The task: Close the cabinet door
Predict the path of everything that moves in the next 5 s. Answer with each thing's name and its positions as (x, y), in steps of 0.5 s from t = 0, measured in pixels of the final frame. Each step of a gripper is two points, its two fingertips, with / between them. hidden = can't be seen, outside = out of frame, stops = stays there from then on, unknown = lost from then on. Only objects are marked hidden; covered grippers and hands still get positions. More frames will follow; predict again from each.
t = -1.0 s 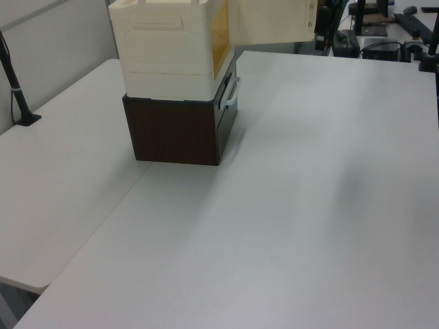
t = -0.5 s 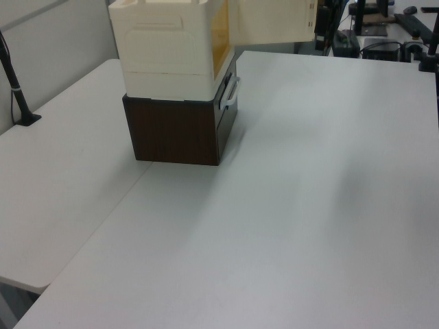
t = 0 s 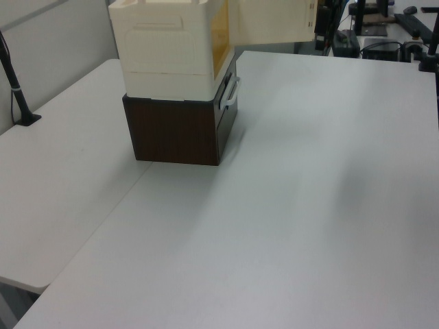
cream plastic cabinet door: (273, 18) (273, 18) (273, 18) (273, 18) (273, 18) (273, 18) (273, 18) (273, 19) (271, 24) (262, 29) (248, 33)
gripper: (328, 41)/(319, 51) (328, 37)/(321, 48) (327, 18)/(324, 22) outside outside outside outside (291, 2)/(291, 2) (278, 9)/(278, 9) (267, 15)/(266, 15) (242, 16)/(242, 16)

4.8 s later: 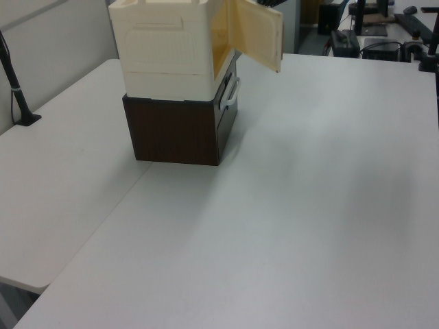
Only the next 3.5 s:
cream plastic cabinet door: (255, 32) (233, 35) (223, 37) stops
gripper: (251, 15)/(250, 15) (226, 16)/(226, 16) (223, 15)/(223, 15) (240, 22)/(240, 22) (293, 31)/(292, 32) (333, 27)/(330, 28) (342, 30)/(332, 37) (333, 33)/(323, 43)

